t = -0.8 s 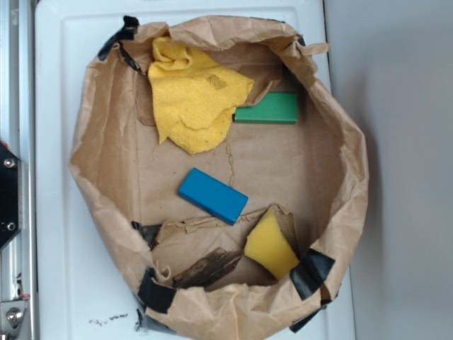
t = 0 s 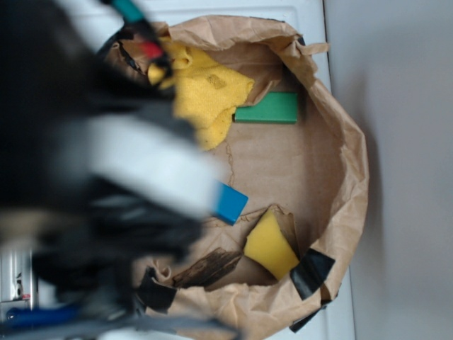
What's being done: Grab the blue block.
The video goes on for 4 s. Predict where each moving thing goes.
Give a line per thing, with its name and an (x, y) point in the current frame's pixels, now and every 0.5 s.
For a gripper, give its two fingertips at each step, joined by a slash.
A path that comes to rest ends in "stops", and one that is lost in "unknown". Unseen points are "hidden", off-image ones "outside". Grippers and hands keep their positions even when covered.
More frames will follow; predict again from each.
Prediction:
blue block: (212, 196) (212, 196) (212, 196) (212, 196) (212, 196) (212, 196) (204, 202) (203, 203) (243, 174)
black robot gripper: (120, 259)/(152, 188) (176, 228)/(214, 163) (215, 194)/(250, 133) (225, 165)/(245, 105) (220, 173)/(236, 117) (215, 181)/(227, 129) (202, 217)/(207, 186) (201, 218)/(207, 186) (241, 194)/(243, 152)

